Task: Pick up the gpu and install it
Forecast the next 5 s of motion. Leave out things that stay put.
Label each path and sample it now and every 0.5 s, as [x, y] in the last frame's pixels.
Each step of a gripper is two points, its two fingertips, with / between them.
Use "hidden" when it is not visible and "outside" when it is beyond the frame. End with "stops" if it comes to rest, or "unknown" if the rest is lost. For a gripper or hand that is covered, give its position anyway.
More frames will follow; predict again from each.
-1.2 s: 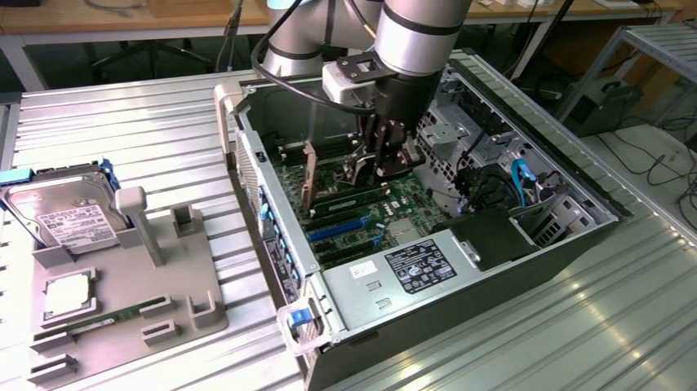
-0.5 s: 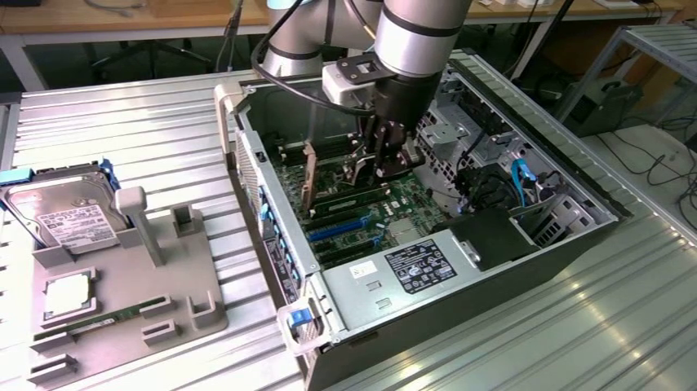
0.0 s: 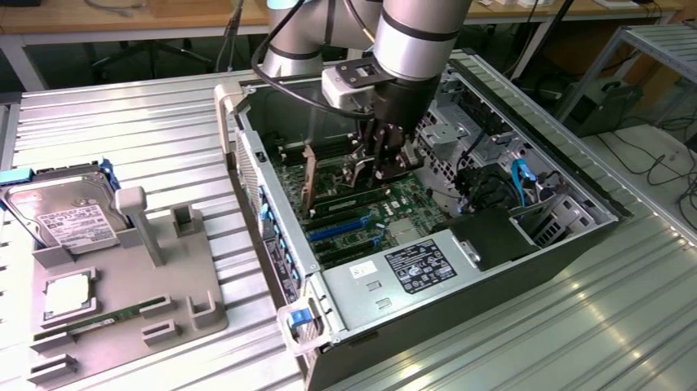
green graphics card with metal bracket: [342, 195] [342, 197] [342, 198] [342, 199] [341, 200] [341, 201] [339, 206] [338, 211] [336, 216] [335, 221] [333, 224]
gripper: [369, 174]/[375, 183] [368, 175]/[374, 185] [368, 177]/[374, 186] [367, 178]/[373, 187] [367, 179]/[373, 188] [367, 181]/[372, 190] [365, 183]/[370, 192] [362, 188]/[368, 197] [359, 195]/[365, 204] [358, 198]/[363, 207] [357, 202]/[362, 212]

